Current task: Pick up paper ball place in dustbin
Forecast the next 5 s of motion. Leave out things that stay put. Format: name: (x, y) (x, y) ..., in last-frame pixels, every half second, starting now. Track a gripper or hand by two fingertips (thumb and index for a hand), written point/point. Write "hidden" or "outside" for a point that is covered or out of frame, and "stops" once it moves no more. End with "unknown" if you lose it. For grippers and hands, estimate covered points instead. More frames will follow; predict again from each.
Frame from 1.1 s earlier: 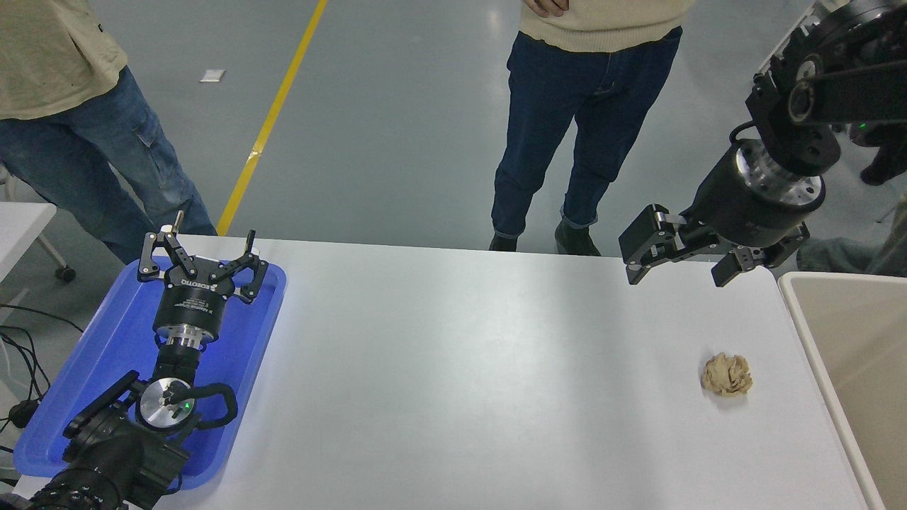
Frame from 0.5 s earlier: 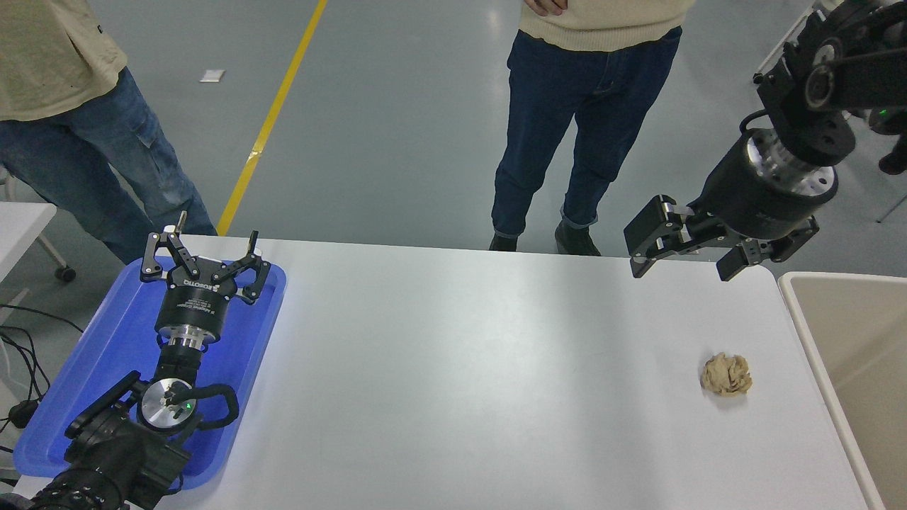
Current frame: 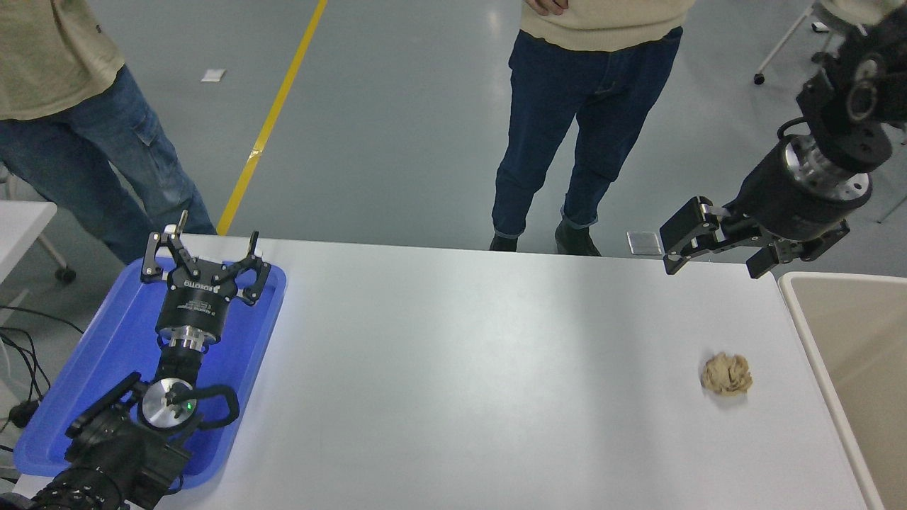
crumpled brown paper ball: (727, 375) (727, 375) (727, 375) (727, 375) (727, 375) (726, 376) (729, 375) (763, 353) (823, 308) (863, 280) (884, 272)
human hand on the left: outside (96, 106)/(113, 129) (78, 69)/(91, 94) (72, 44)/(85, 66) outside outside outside outside (23, 41)/(14, 50) outside outside
human hand on the right: (568, 1)/(565, 10) (570, 1)/(567, 9) (570, 1)/(567, 9) (570, 1)/(567, 10) (570, 1)/(567, 10) (570, 1)/(567, 9) (569, 1)/(566, 9) (569, 1)/(566, 9) (569, 1)/(566, 10) (567, 2)/(559, 13) (565, 4)/(549, 18)
robot's right gripper: (676, 265)/(752, 269) (703, 296)/(765, 293) (724, 334)/(782, 330) (714, 352)/(770, 350) (704, 360)/(759, 359) (709, 370)/(736, 369) (721, 376)/(721, 376) (747, 352)/(747, 352) (812, 301)/(812, 301) (853, 258)/(854, 258) (872, 266)/(876, 266)

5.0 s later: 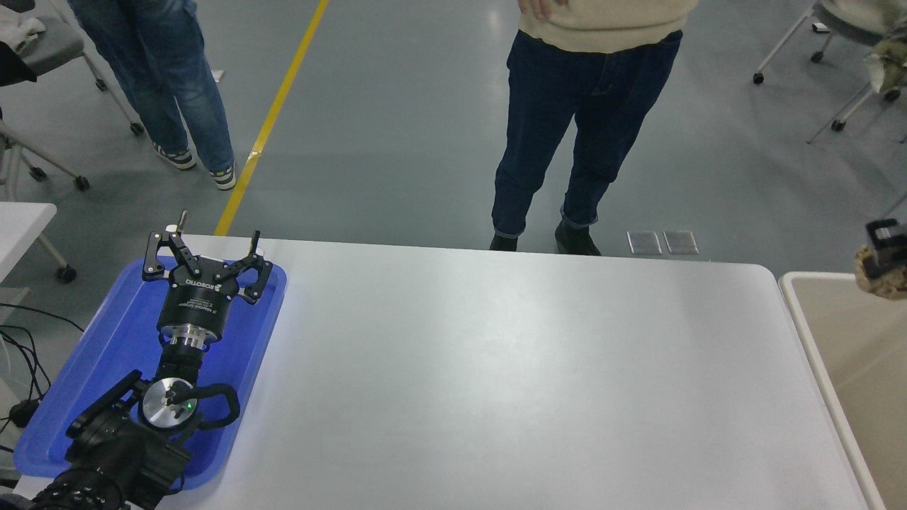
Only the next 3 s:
crumpled brown paper ball: (884, 272) hidden hidden hidden (889, 412) hidden hidden
robot's right gripper: (873, 267)/(877, 266) outside outside (900, 387)/outside (853, 397)/outside (832, 363)/(894, 390) (783, 234)/(791, 285)

